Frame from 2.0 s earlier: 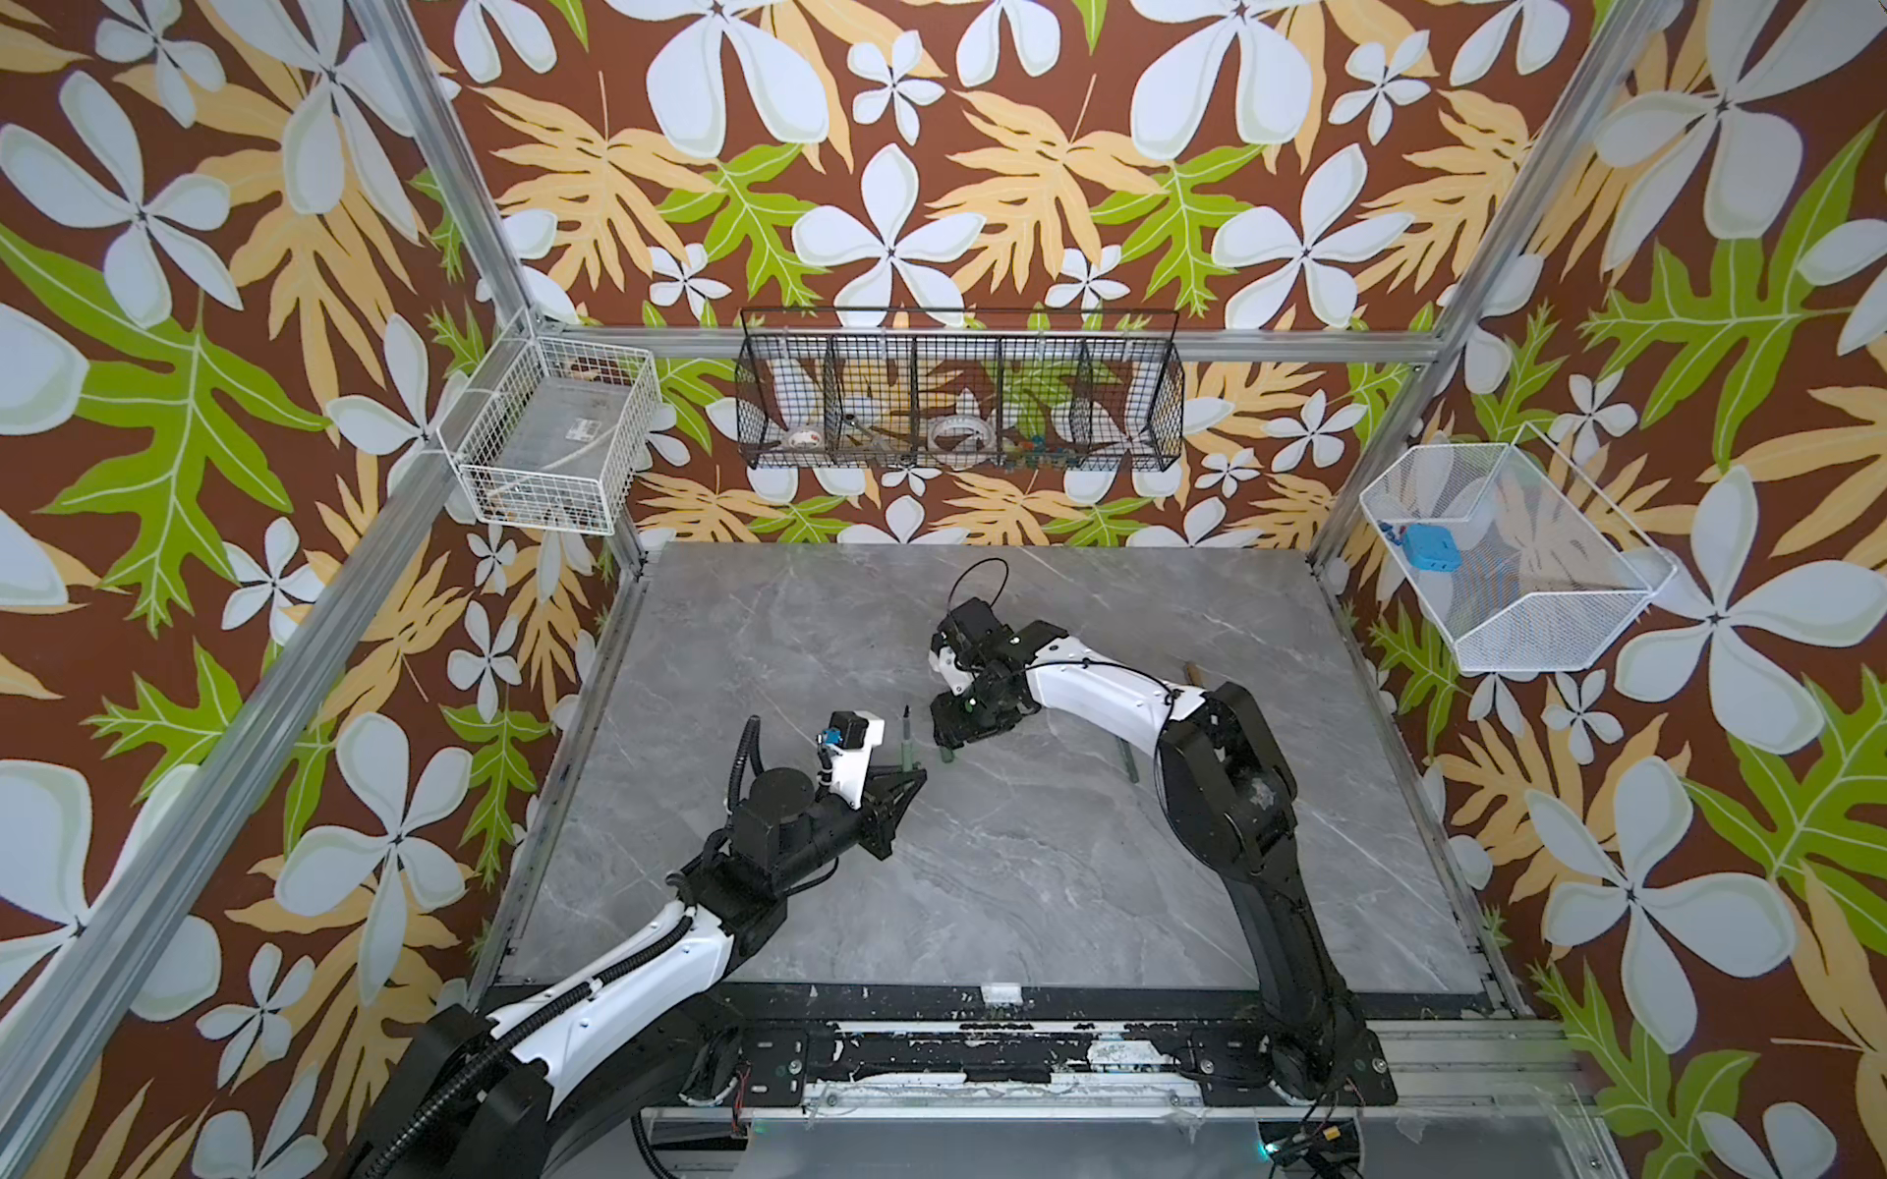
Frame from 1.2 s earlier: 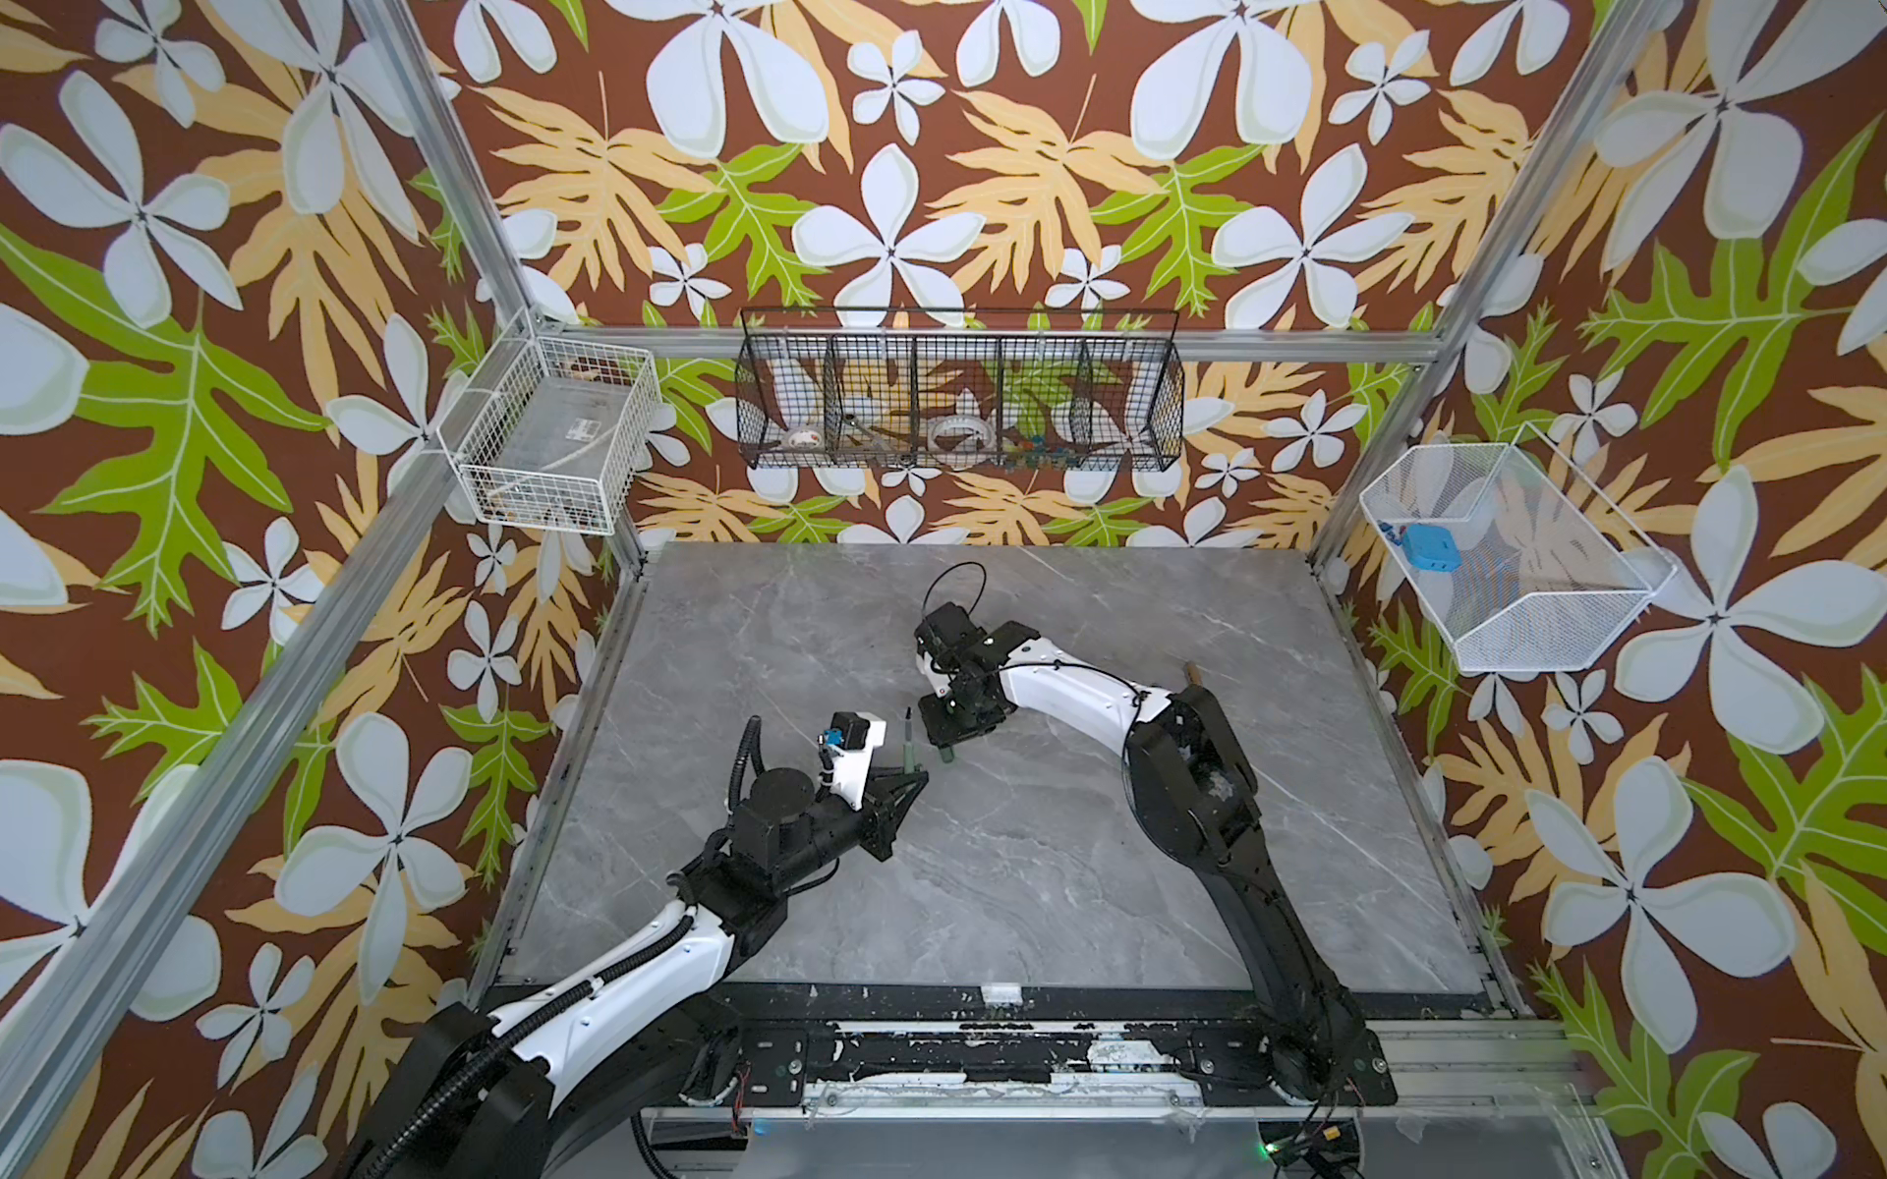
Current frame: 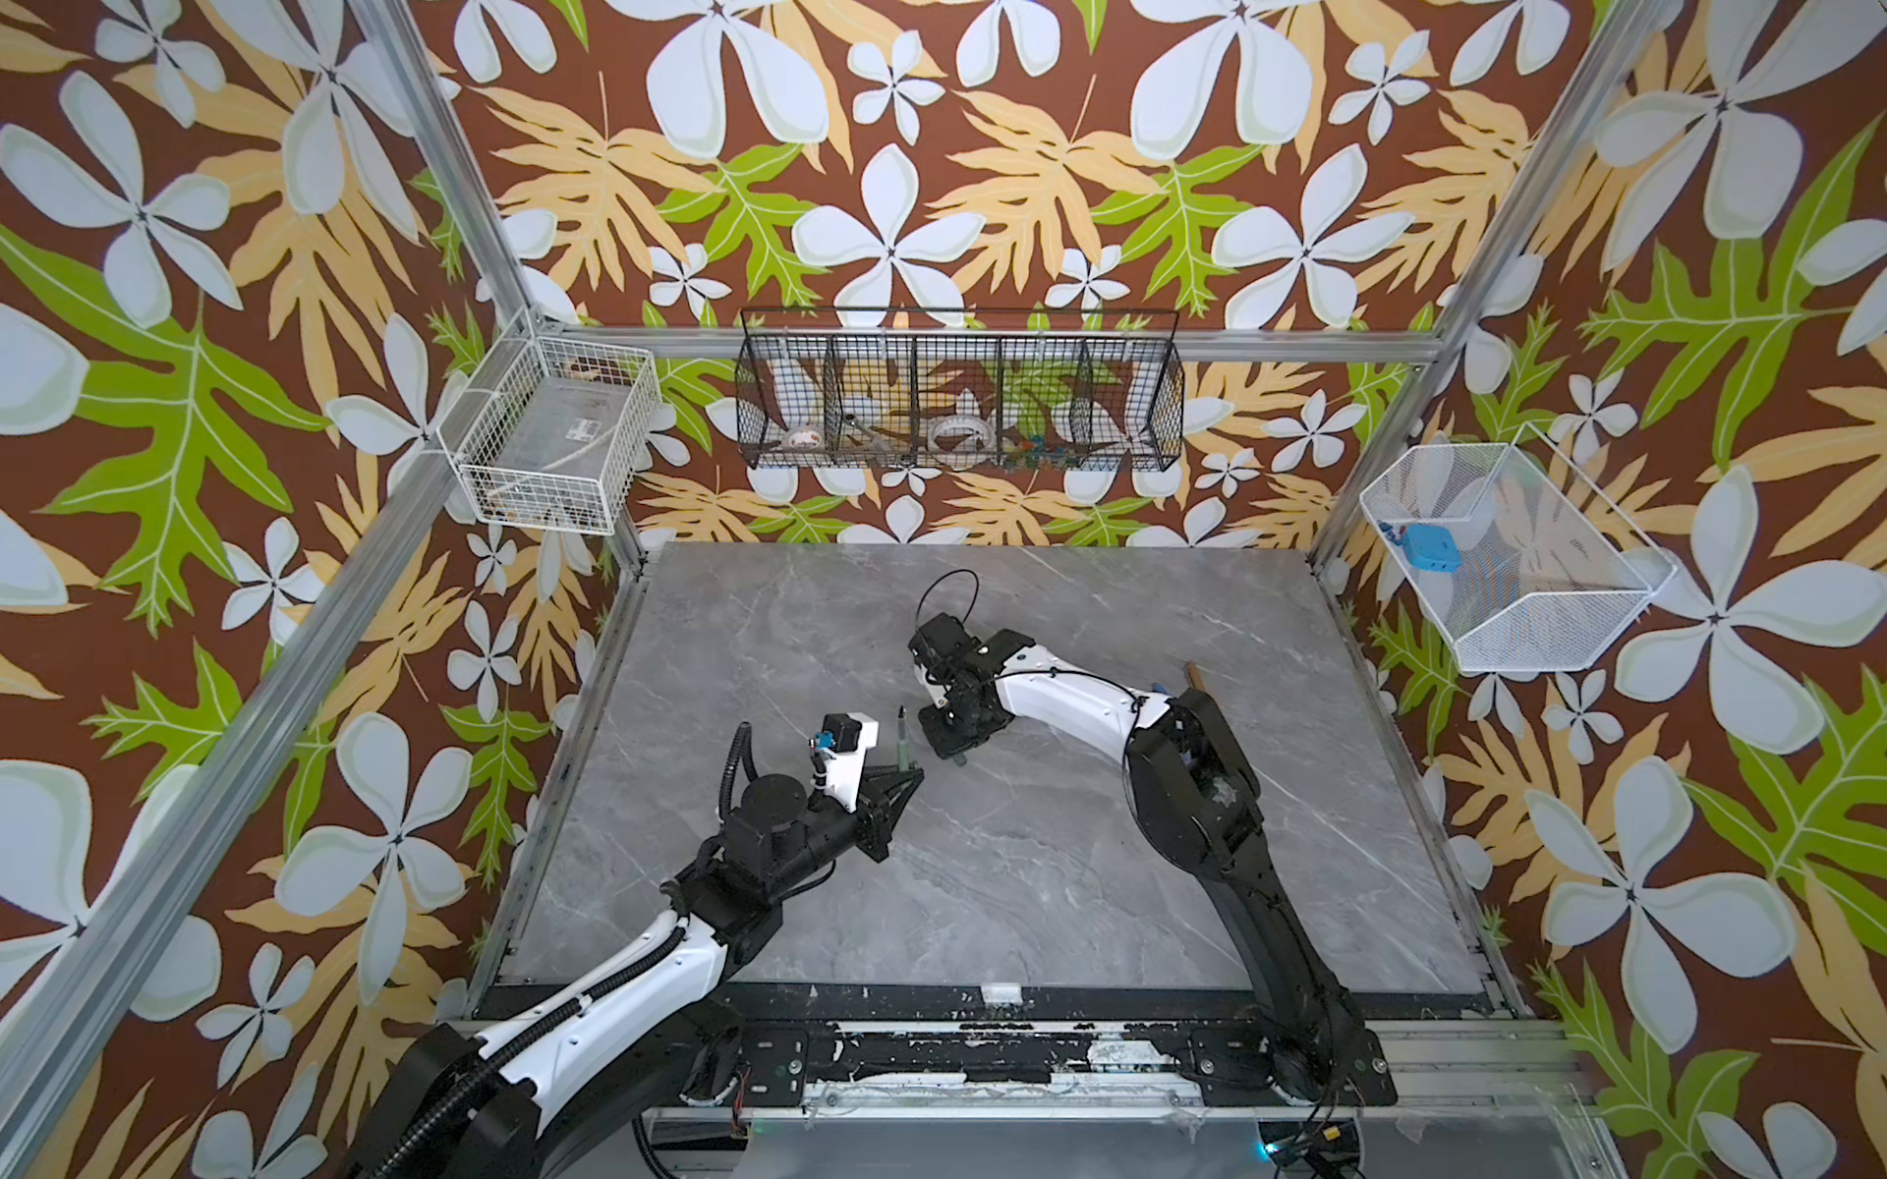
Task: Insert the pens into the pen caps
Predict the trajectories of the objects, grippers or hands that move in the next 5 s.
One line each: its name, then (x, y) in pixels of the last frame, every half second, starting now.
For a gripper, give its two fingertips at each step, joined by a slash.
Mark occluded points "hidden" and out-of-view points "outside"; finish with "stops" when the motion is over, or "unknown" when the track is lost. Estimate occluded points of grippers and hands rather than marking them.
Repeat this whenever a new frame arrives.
light green pen: (899, 746) (908, 752) (939, 767) (951, 778) (943, 778) (939, 777) (938, 775) (935, 775) stops
light green pen cap: (955, 752) (976, 731) (995, 708) (989, 694) (964, 701) (945, 703) (939, 704) stops
robot's left gripper: (914, 770)/(921, 774) (918, 777)/(925, 781) (946, 792)/(952, 797) (958, 795)/(963, 801) (948, 797)/(954, 803) (947, 794)/(954, 800) stops
robot's right gripper: (946, 746)/(951, 743) (968, 723)/(973, 721) (994, 689)/(997, 688) (985, 680)/(988, 677) (963, 699)/(966, 695) (941, 698)/(943, 695) (936, 700)/(938, 696) (936, 710)/(937, 706) (928, 712)/(929, 710) (928, 720)/(929, 717) (930, 699)/(931, 696)

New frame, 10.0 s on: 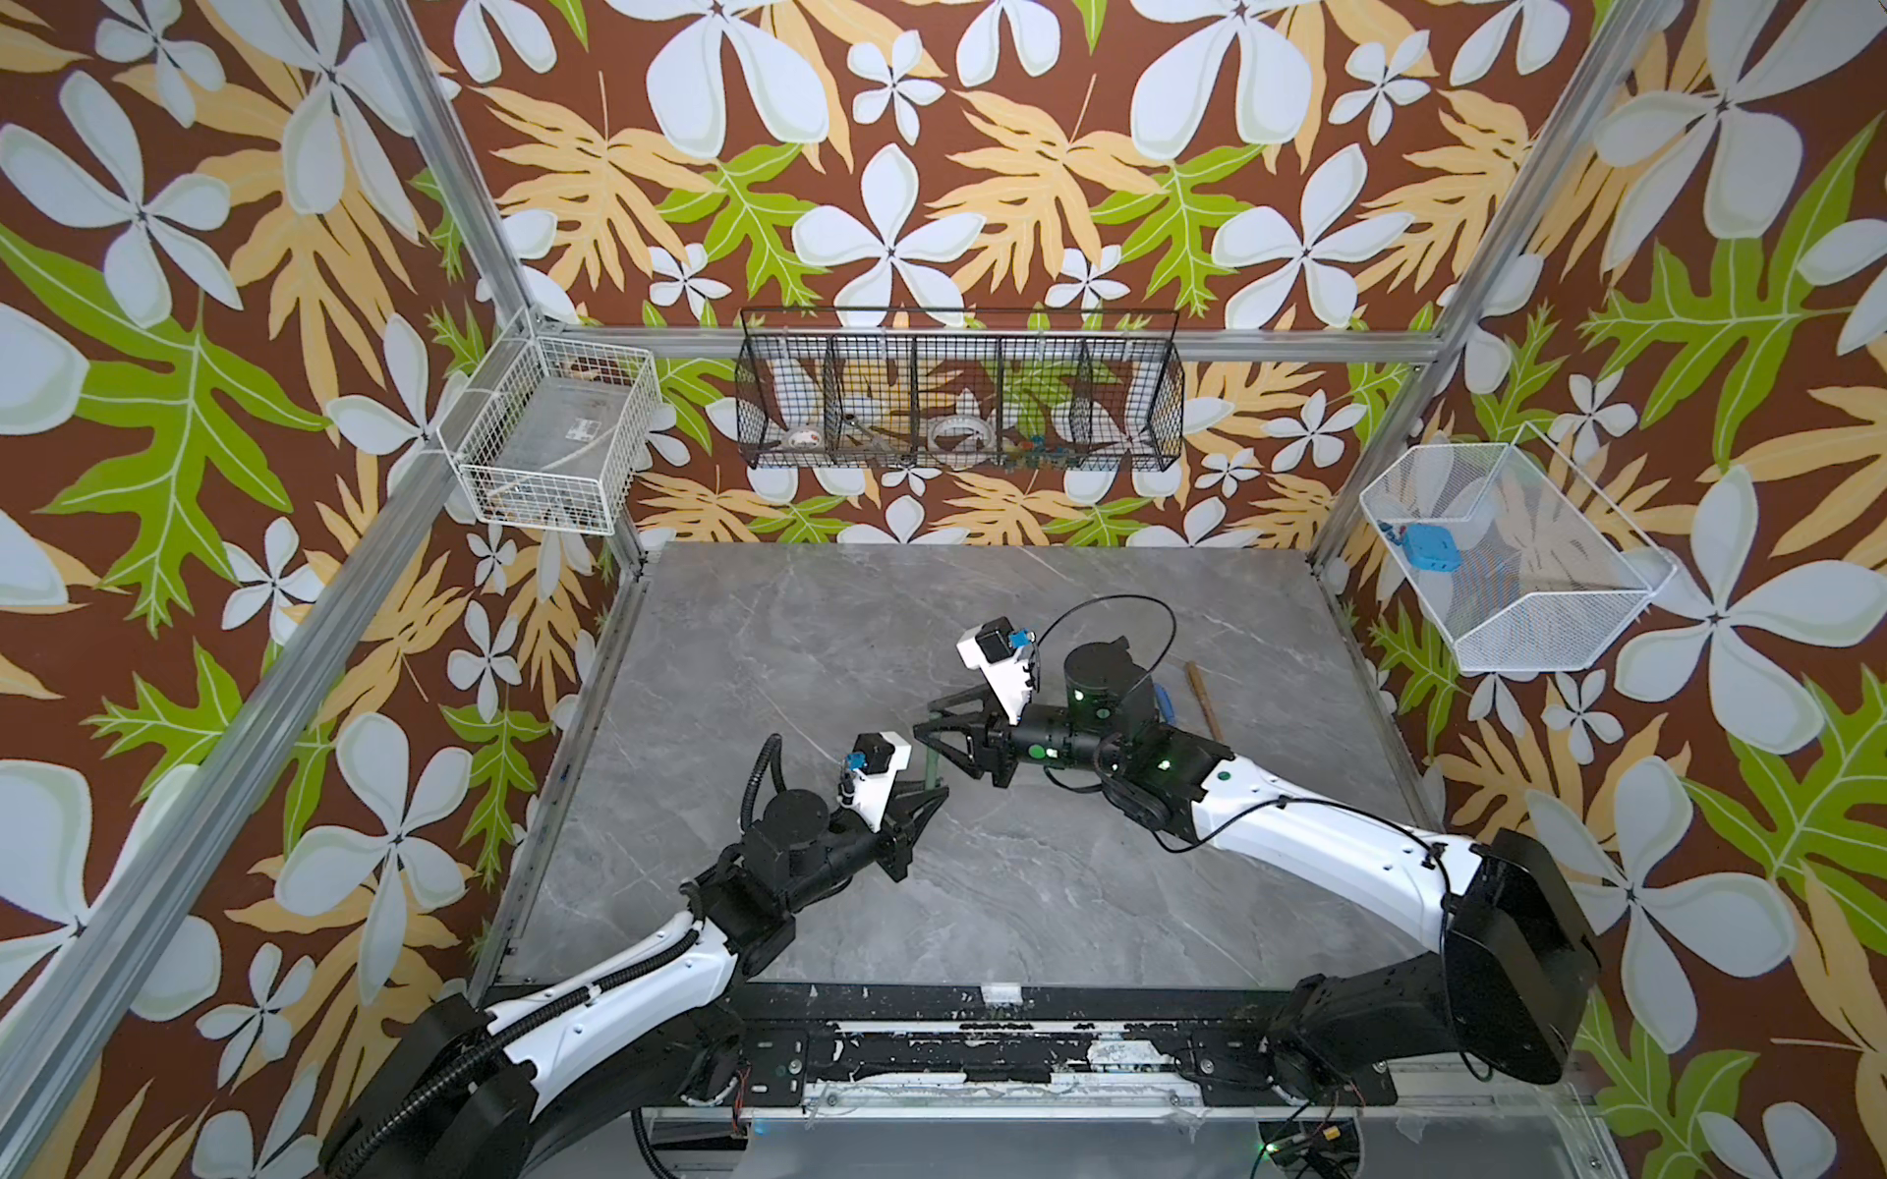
light green pen: (929, 766) (920, 760) (935, 734) (943, 736) (951, 725) (965, 724) (976, 734) (979, 735) (979, 731) (972, 718) (992, 721)
light green pen cap: (932, 731) (920, 725) (935, 698) (943, 701) (949, 690) (960, 689) (970, 699) (972, 699) (970, 696) (963, 682) (983, 683)
robot's left gripper: (940, 786)/(946, 792) (929, 782)/(936, 787) (937, 742)/(945, 748) (942, 748)/(950, 753) (963, 708)/(970, 714) (980, 751)/(986, 757) (996, 759)/(1000, 765) (997, 761)/(1002, 768) (997, 750)/(1002, 757) (990, 735)/(994, 741) (961, 700)/(981, 724)
robot's right gripper: (915, 731)/(929, 711) (910, 729)/(911, 726) (922, 706)/(923, 703) (939, 720)/(941, 718) (969, 731)/(980, 715) (991, 731)/(1011, 703) (968, 721)/(987, 690) (958, 713)/(969, 690) (961, 714)/(962, 711) (950, 711)/(950, 708) (976, 708)/(977, 706)

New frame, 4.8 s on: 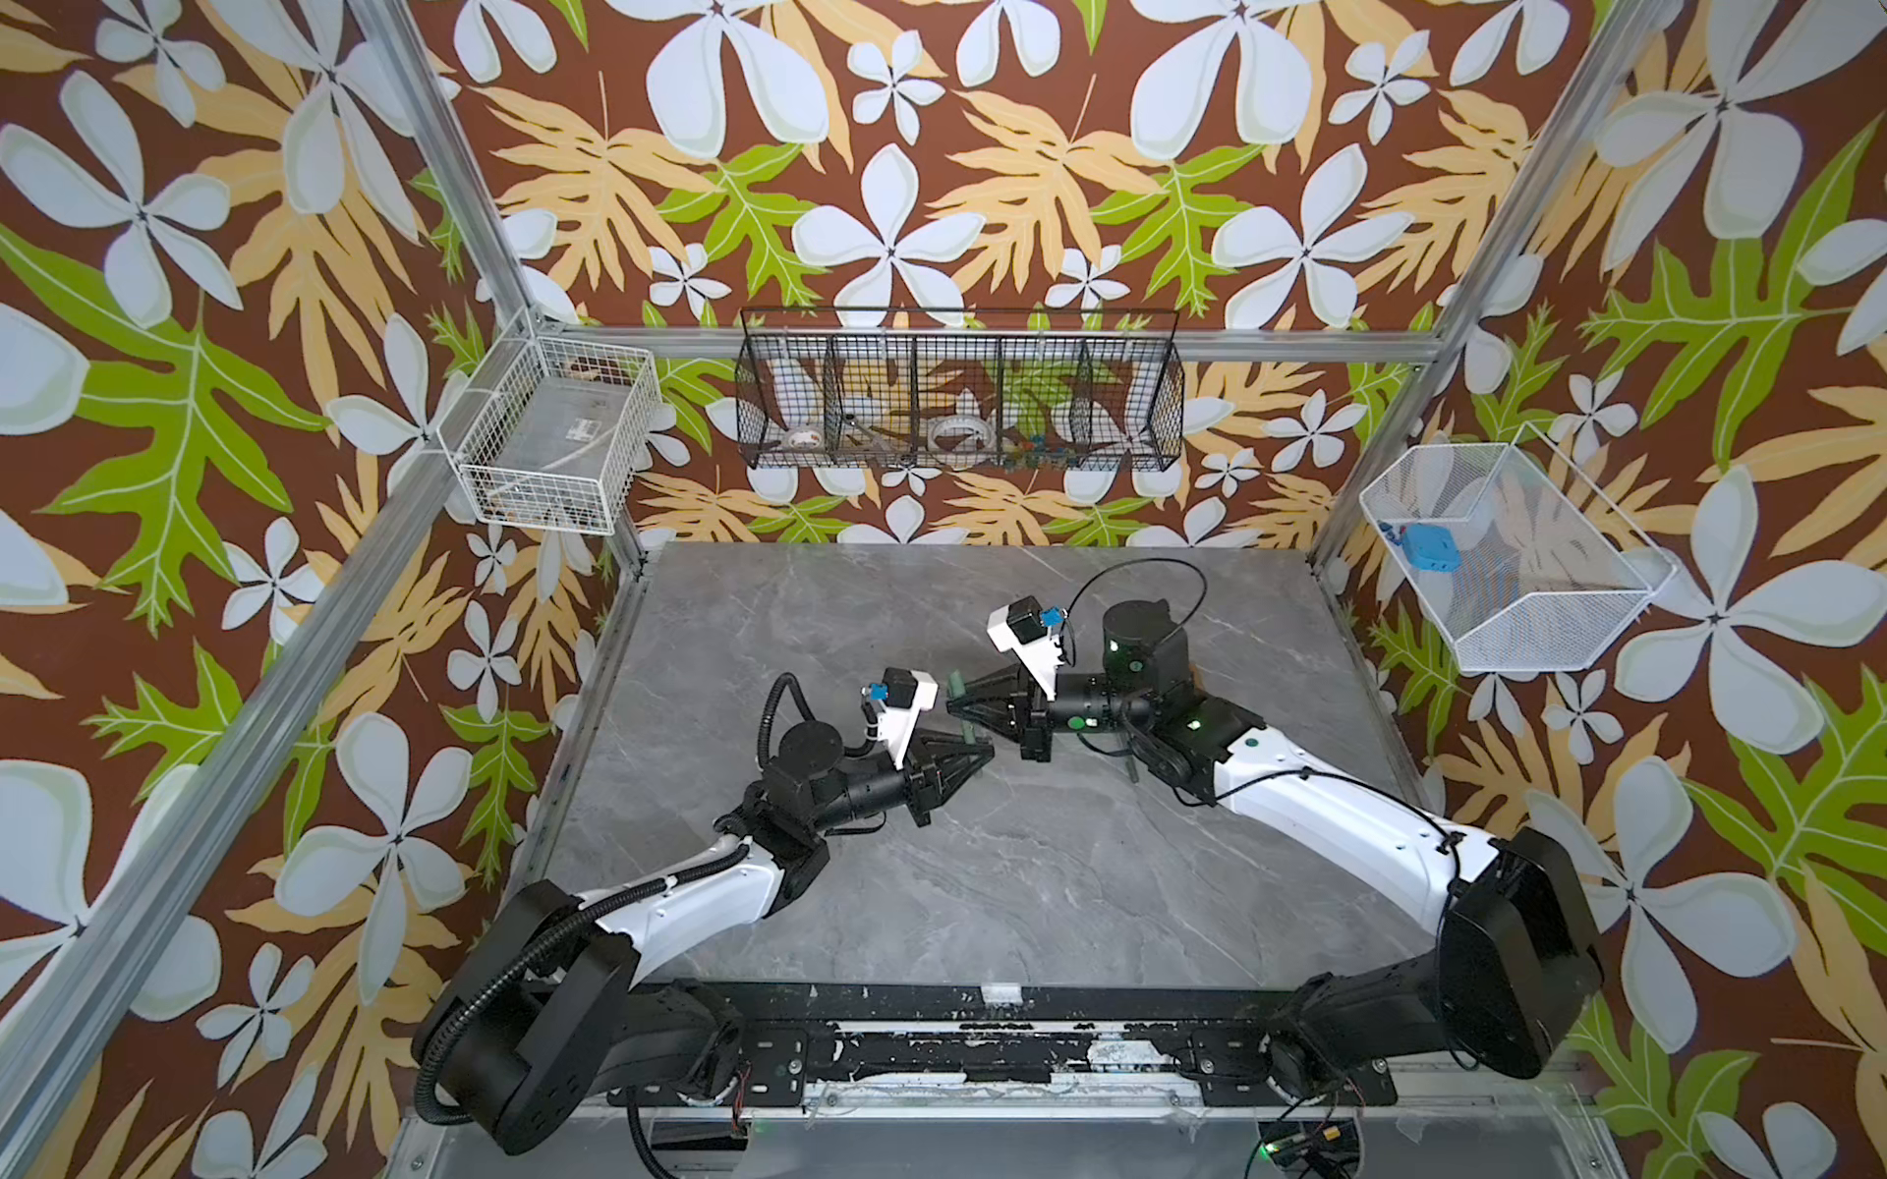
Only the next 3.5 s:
light green pen: (967, 722) (1041, 719) (1067, 758) stops
light green pen cap: (958, 687) (1032, 675) (1061, 719) stops
robot's left gripper: (985, 739)/(989, 745) (913, 685)/(951, 721) (822, 710)/(890, 731) (793, 727)/(868, 741) (768, 726)/(849, 731) (668, 750)/(746, 719) (682, 740)/(758, 719) (685, 730)/(762, 711)
robot's right gripper: (952, 713)/(952, 710) (1023, 686)/(1025, 685) (1052, 728)/(1055, 728) (1057, 737)/(1060, 737) (1050, 718)/(1073, 717) (1126, 705)/(1178, 700) (1233, 741)/(1301, 753) (1221, 714)/(1298, 726)

